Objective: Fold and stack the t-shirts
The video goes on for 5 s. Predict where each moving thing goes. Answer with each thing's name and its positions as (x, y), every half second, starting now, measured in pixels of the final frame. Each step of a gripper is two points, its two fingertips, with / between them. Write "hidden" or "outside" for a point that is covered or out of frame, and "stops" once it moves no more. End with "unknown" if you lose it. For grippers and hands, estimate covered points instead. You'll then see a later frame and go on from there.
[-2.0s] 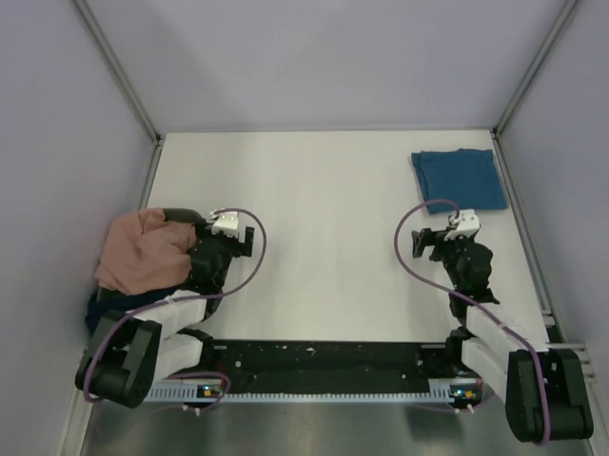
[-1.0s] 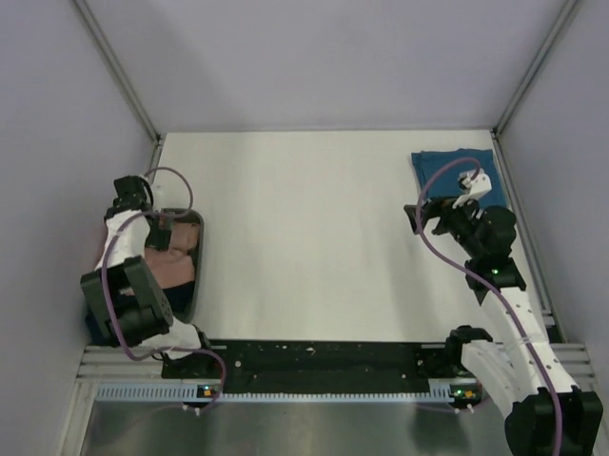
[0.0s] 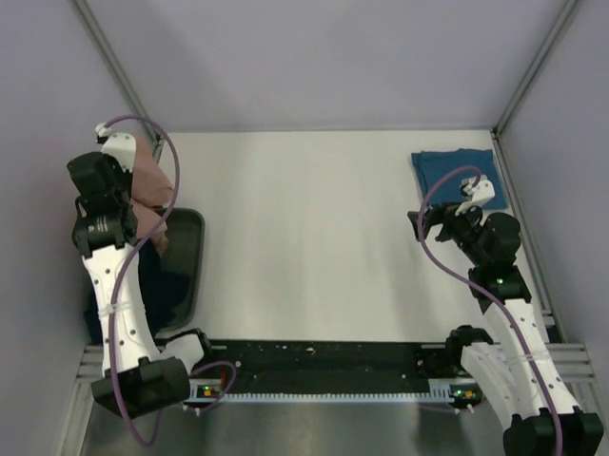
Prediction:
pink t-shirt: (141, 195) (162, 239) (160, 238) (176, 188) (309, 249) (309, 249) (305, 241) (341, 185) (377, 188) (313, 207) (331, 239)
navy t-shirt: (133, 292) (136, 293) (136, 293) (140, 281) (145, 293) (145, 293) (144, 293) (142, 293) (141, 288) stops
robot's left gripper: (107, 187)/(109, 187) (143, 219)/(154, 222) (145, 223)/(145, 223) (195, 131)/(195, 131) (329, 212)/(338, 244) (195, 220)/(220, 245) (173, 284)/(173, 284) (128, 279)/(128, 279) (113, 206)/(150, 216) (175, 200)/(205, 218) (188, 222)/(216, 240)
robot's right gripper: (410, 211)/(442, 203) (408, 213)/(440, 204) (408, 213)/(440, 204) (407, 214)/(439, 205) (403, 206)/(432, 195) (349, 255)/(373, 240) (340, 252)/(341, 252) (378, 107)/(379, 106) (340, 139)/(340, 138) (391, 183)/(402, 180) (322, 236)/(334, 216)

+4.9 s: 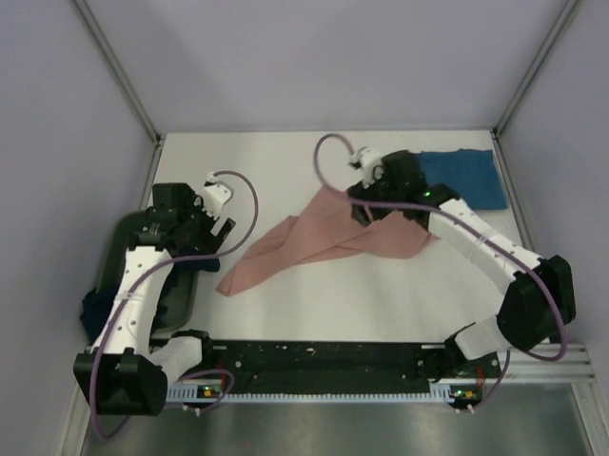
pink t-shirt: (328, 237) (342, 245) (356, 252) (367, 249) (331, 252) (321, 256) (346, 233) (346, 235) (347, 234) (346, 234) (369, 226)
robot's left gripper: (193, 221)/(220, 241) (160, 229)/(193, 236) (166, 227)/(197, 236) (178, 222)/(208, 235) (150, 203)/(187, 210) (170, 196)/(202, 208) (215, 223)/(239, 245) (203, 224)/(231, 239) (199, 222)/(228, 237) (209, 219)/(234, 236) (295, 257)/(299, 288)
robot's right gripper: (353, 215)/(369, 202) (272, 273)/(274, 251) (308, 319)/(308, 318) (369, 233)/(370, 232) (312, 121)/(312, 120) (385, 184)/(386, 184) (397, 136)/(427, 134) (297, 293)/(301, 260) (287, 295)/(288, 290) (316, 220)/(317, 220) (431, 211)/(432, 211)

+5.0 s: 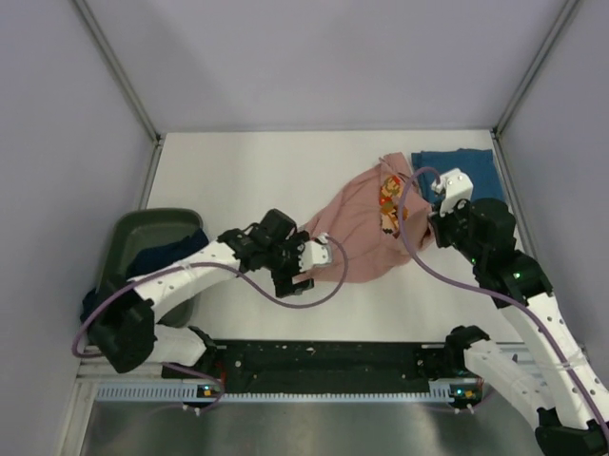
pink t-shirt: (371, 225) (371, 225) (373, 224) (361, 215) (352, 227) (352, 229) (356, 224) (328, 226) (327, 219) (326, 219) (326, 214)
robot's left gripper: (297, 261)/(300, 292) (317, 270)/(316, 296) (320, 274)/(320, 274) (224, 168)/(224, 168) (185, 162)/(185, 162) (116, 166)/(116, 166) (239, 137)/(247, 146) (246, 156)/(262, 181) (234, 244)/(240, 262) (234, 259)/(239, 276) (238, 265)/(246, 280)
robot's right gripper: (431, 215)/(432, 214) (433, 217)/(434, 217) (443, 211)/(443, 211) (490, 168)/(491, 168) (493, 149)/(494, 149) (581, 173)/(583, 172) (410, 50)/(411, 49) (381, 143)/(411, 130) (396, 255)/(419, 253) (402, 284)/(403, 284) (418, 254)/(418, 255)

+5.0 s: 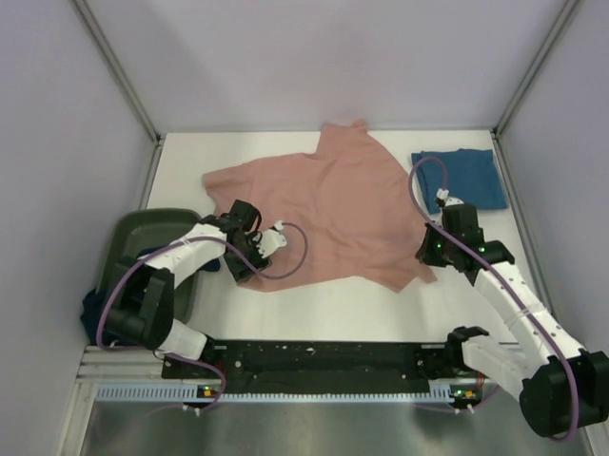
pink t-shirt: (326, 214) (326, 213) (346, 205) (330, 235) (320, 124) (352, 110) (329, 211) (326, 210) (325, 207) stops
robot's left gripper: (240, 265)/(247, 280) (240, 275)/(241, 275) (194, 196)/(194, 196) (167, 146)/(167, 146) (186, 50)/(186, 50) (191, 99)/(191, 99) (210, 250)/(210, 250) (211, 224)/(211, 224) (213, 211)/(214, 212) (192, 159)/(205, 166) (213, 226)/(223, 238)
robot's right gripper: (418, 255)/(418, 255) (424, 251)/(425, 251) (467, 205)/(468, 205) (473, 154)/(474, 154) (457, 36)/(457, 36) (459, 122)/(460, 122) (408, 273)/(409, 273) (402, 233)/(403, 233) (401, 215)/(401, 215) (412, 197)/(429, 199) (410, 258)/(414, 259)

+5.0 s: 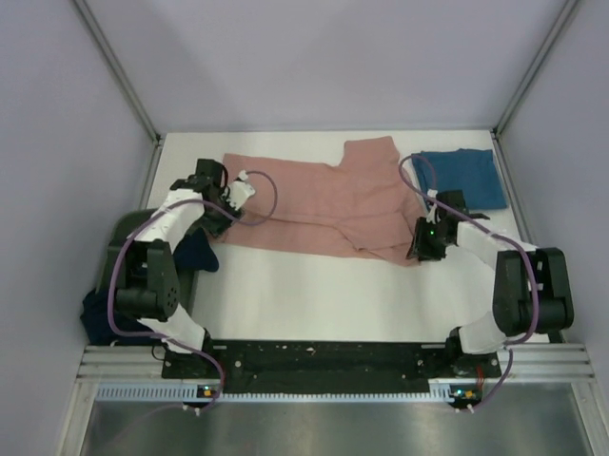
pink t-shirt: (324, 204) (329, 206) (339, 216) (346, 253) (346, 258) (346, 258) (346, 258) (342, 256) stops
robot's left gripper: (211, 224)/(222, 236) (225, 232)/(227, 241) (223, 252)/(223, 252) (229, 302)/(229, 309) (232, 256)/(236, 271) (245, 272)/(246, 282) (238, 275)/(238, 275) (228, 269)/(228, 269) (225, 253)/(232, 264) (225, 186)/(236, 201) (221, 192)/(229, 211)
robot's right gripper: (409, 257)/(415, 258) (427, 257)/(428, 257) (452, 250)/(453, 250) (461, 279)/(467, 277) (423, 242)/(439, 238) (385, 286)/(399, 284) (389, 291)/(389, 291) (385, 287)/(385, 287) (376, 276)/(392, 274) (388, 157)/(408, 155) (382, 176)/(399, 173)

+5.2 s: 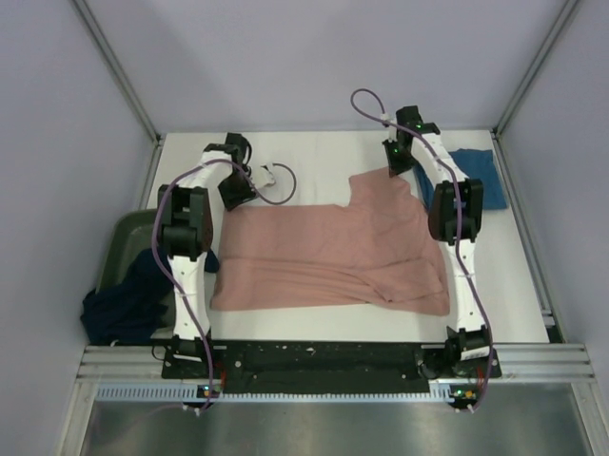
pink t-shirt: (340, 254) (340, 255) (336, 266) (337, 269) (338, 271) (339, 272) (337, 267) (335, 259) (334, 260) (330, 259) (326, 258)
robot's left gripper: (225, 198)/(230, 210) (231, 213)/(231, 213) (218, 223)/(218, 223) (214, 250)/(214, 250) (211, 244)/(218, 259) (260, 274)/(260, 291) (236, 301)/(236, 301) (230, 300)/(230, 300) (251, 256)/(253, 273) (227, 227)/(234, 239) (233, 265)/(233, 265)
robot's right gripper: (389, 177)/(391, 176) (394, 182)/(394, 182) (415, 228)/(415, 228) (430, 267)/(430, 267) (427, 267)/(444, 265) (425, 240)/(445, 241) (421, 231)/(422, 231) (416, 209)/(417, 209) (421, 212)/(440, 214) (428, 272)/(441, 277) (418, 248)/(419, 248)

